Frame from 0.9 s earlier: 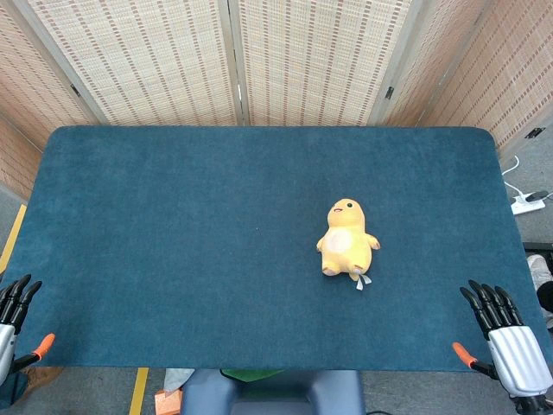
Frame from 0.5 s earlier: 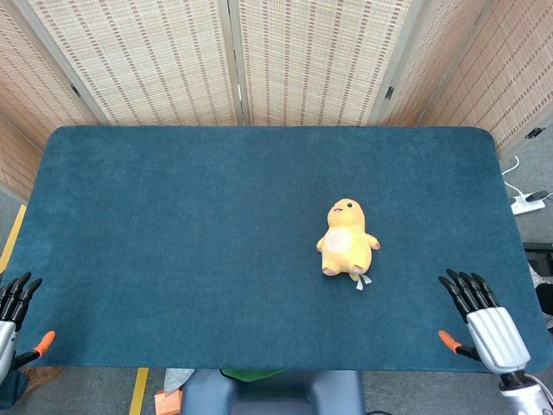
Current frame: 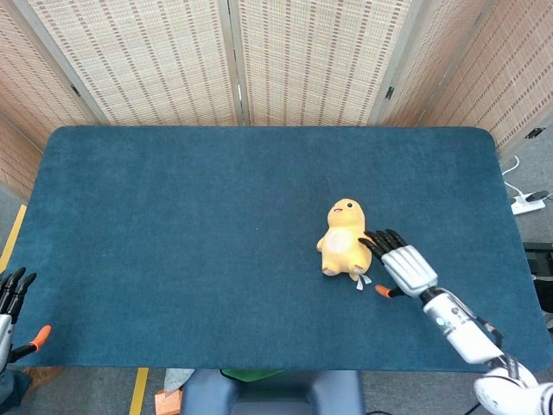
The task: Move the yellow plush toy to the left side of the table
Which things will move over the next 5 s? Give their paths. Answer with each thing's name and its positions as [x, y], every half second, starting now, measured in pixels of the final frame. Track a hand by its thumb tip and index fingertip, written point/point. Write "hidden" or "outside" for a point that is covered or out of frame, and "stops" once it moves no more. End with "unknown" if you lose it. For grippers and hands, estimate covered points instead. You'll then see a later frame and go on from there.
yellow plush toy: [347, 241] [341, 240] [295, 252] [206, 290] [206, 293] [209, 294] [210, 294] [210, 294] [210, 294] [207, 298] [167, 295]
left robot hand: [48, 327]/[35, 274] [45, 327]/[30, 274] [45, 326]/[30, 273] [40, 327]/[23, 273] [41, 328]/[26, 275] [52, 329]/[40, 276] [117, 328]/[123, 277] [188, 335]/[216, 293] [213, 328]/[246, 291] [204, 332]/[227, 309] [167, 330]/[190, 305]
right robot hand: [377, 287]/[359, 239] [348, 271]/[329, 234] [303, 276]/[284, 247] [216, 309]/[192, 288] [223, 318]/[185, 284] [258, 316]/[220, 272] [378, 331]/[362, 275] [455, 361]/[456, 300] [469, 362]/[479, 301] [471, 361]/[482, 301] [463, 365]/[472, 304]

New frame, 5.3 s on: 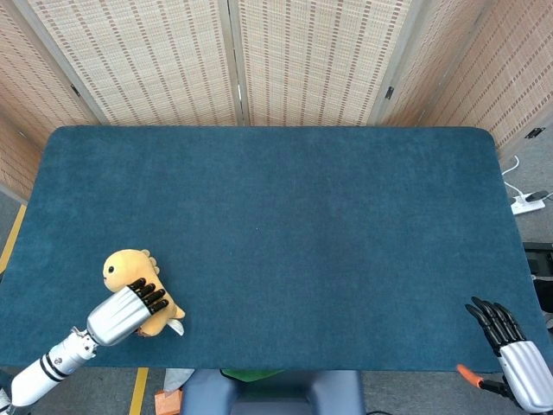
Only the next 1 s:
yellow plush toy: [143, 293] [119, 299] [141, 292]
left robot hand: [145, 329]/[168, 303] [123, 332]/[144, 307] [130, 327]/[150, 287]
right robot hand: [458, 367]/[466, 305] [444, 366]/[448, 305] [442, 366]/[446, 307]

